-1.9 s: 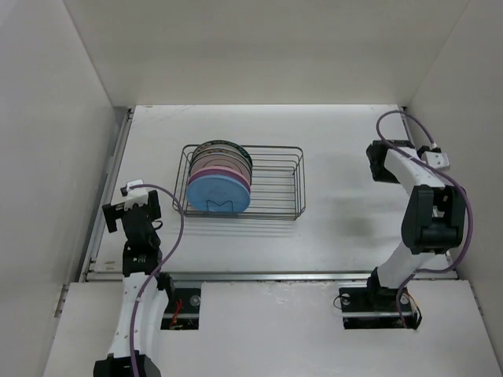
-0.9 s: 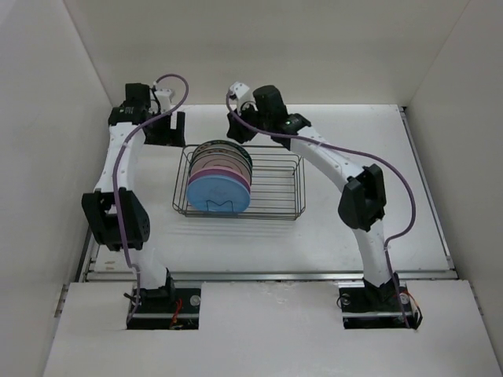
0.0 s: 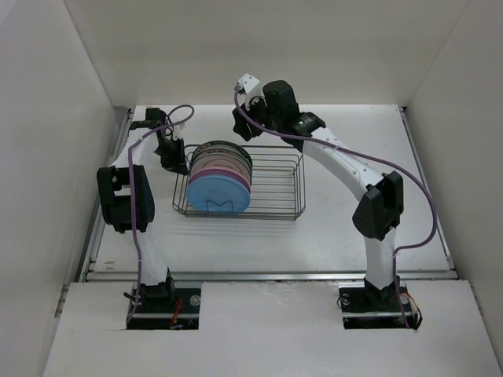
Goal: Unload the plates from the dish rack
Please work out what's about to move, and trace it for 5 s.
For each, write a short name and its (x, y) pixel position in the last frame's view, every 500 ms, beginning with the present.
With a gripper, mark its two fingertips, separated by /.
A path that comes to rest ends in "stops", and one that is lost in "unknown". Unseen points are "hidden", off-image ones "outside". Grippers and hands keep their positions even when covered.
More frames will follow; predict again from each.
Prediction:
wire dish rack: (239, 181) (239, 181) (236, 185) (234, 180) (233, 172) stops
white plate with green lettered rim: (222, 162) (222, 161) (229, 123) (278, 134) (325, 162) (315, 162) stops
blue plate: (218, 194) (218, 194) (214, 196) (212, 192) (212, 186) (212, 185) (212, 185) (212, 185) (212, 185) (212, 184) (209, 169)
pink plate: (219, 187) (219, 187) (215, 189) (213, 185) (212, 179) (212, 178) (212, 178) (212, 178) (212, 178) (212, 177) (208, 172)
white plate with thin dark rings: (220, 175) (220, 178) (217, 178) (214, 174) (212, 168) (212, 167) (212, 167) (212, 167) (212, 167) (212, 167) (209, 164)
plate with orange sunburst: (221, 169) (221, 173) (219, 172) (215, 168) (212, 163) (212, 161) (212, 161) (212, 161) (212, 161) (212, 161) (209, 158)
robot's left gripper: (186, 173)/(188, 173) (186, 173)/(188, 173) (185, 173)/(187, 172) (177, 173)/(179, 172) (178, 170)/(180, 170) stops
robot's right gripper: (233, 129)/(243, 119) (226, 152)/(232, 146) (230, 141)/(231, 140) (332, 106)/(333, 106) (335, 168)/(336, 169) (329, 162)/(344, 171) (261, 141)/(285, 134) (221, 190)/(227, 181) (218, 186)/(228, 170) (220, 180)/(227, 170) (227, 167)/(228, 165)

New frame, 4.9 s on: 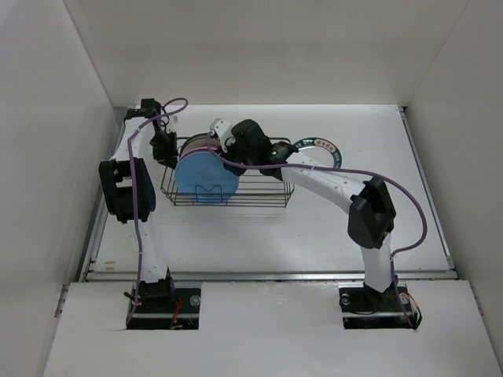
wire dish rack: (229, 171) (229, 174) (230, 172) (231, 170) (231, 170) (231, 170) (231, 170) (231, 170) (235, 167) (242, 163) (244, 159)
blue plate: (207, 176) (218, 138) (245, 216) (254, 244) stops
pink plate: (207, 171) (209, 178) (211, 177) (213, 176) (213, 176) (213, 178) (212, 180) (213, 177) (216, 169) (215, 159) (214, 149)
white plate with thin dark rings: (208, 163) (210, 168) (211, 167) (213, 165) (213, 165) (213, 165) (213, 165) (213, 165) (217, 162) (223, 161) (224, 159)
plate with orange sunburst: (209, 157) (211, 162) (212, 160) (214, 159) (214, 159) (214, 159) (214, 159) (214, 159) (217, 157) (222, 156) hidden
robot's left gripper: (177, 168)/(179, 167) (178, 170)/(180, 169) (179, 169)/(181, 169) (179, 168)/(184, 166) (167, 145)/(179, 143) (202, 148)/(210, 153) (200, 155)/(210, 162) (198, 144)/(211, 156) (202, 151)/(203, 153) (193, 145)/(196, 148) (190, 140)/(193, 142)
robot's right gripper: (225, 167)/(226, 165) (245, 132)/(247, 130) (265, 203)/(266, 201) (274, 233)/(276, 232) (269, 225)/(282, 217) (263, 211)/(277, 202) (264, 213)/(278, 204) (265, 217)/(279, 208) (265, 219)/(279, 210) (257, 213)/(272, 203) (300, 132)/(321, 134)

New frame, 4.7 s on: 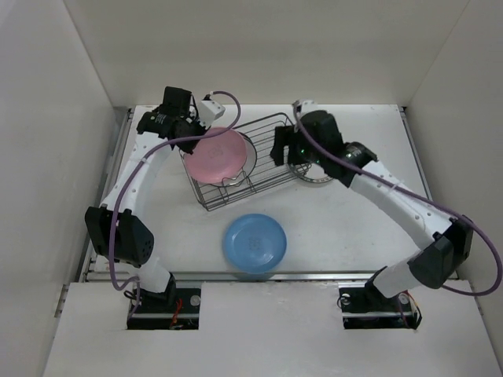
wire dish rack: (244, 161) (244, 157) (243, 153) (238, 153) (231, 156) (224, 159) stops
pink plate: (215, 156) (214, 145) (214, 134) (225, 167) (238, 209) (250, 245) (253, 244) stops
white plate with thin dark rings: (226, 161) (223, 157) (220, 153) (216, 152) (210, 153) (204, 153) stops
plate with orange sunburst: (225, 156) hidden hidden hidden hidden (204, 148) stops
robot's left gripper: (192, 144)/(195, 146) (186, 135)/(189, 137) (186, 131)/(189, 133) (197, 151)/(200, 152) (221, 214)/(222, 215) (229, 227)/(232, 230) (225, 210)/(234, 221) (165, 150)/(187, 152) (157, 172)/(170, 170) (168, 174)/(171, 174) (168, 174)/(171, 174)
robot's right gripper: (272, 153)/(295, 150) (301, 152)/(312, 152) (299, 151)/(299, 151) (291, 164)/(291, 164) (280, 167)/(281, 167) (270, 169)/(285, 170) (271, 163)/(287, 164) (242, 147)/(257, 140) (222, 158)/(230, 152) (223, 156)/(233, 149) (220, 149)/(229, 142)

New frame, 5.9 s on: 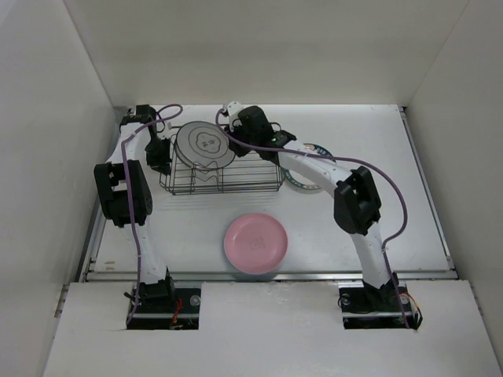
white plate with thin dark rings: (205, 145) (286, 96) (313, 149) (311, 163) (310, 165) (310, 165) (310, 165) (310, 165) hidden hidden hidden
plate with orange sunburst: (204, 148) (204, 148) (204, 148) (204, 148) (204, 148) (212, 127) (264, 84) (307, 146) (310, 163) stops
robot's left gripper: (168, 174)/(171, 174) (168, 174)/(171, 174) (168, 174)/(171, 174) (168, 174)/(171, 174) (168, 174)/(171, 173) (169, 173)/(172, 172) (170, 173)/(173, 172) (171, 173)/(173, 172) (169, 173)/(173, 172) (157, 166)/(170, 164) (100, 157)/(124, 148)
robot's right gripper: (230, 146)/(230, 145) (301, 107)/(301, 106) (331, 173)/(332, 173) (312, 159)/(336, 165) (214, 132)/(233, 123) (226, 140)/(227, 139) (281, 89)/(282, 89) (329, 172)/(329, 173) (316, 176)/(337, 185) (393, 130)/(418, 150) (459, 155)/(476, 189)

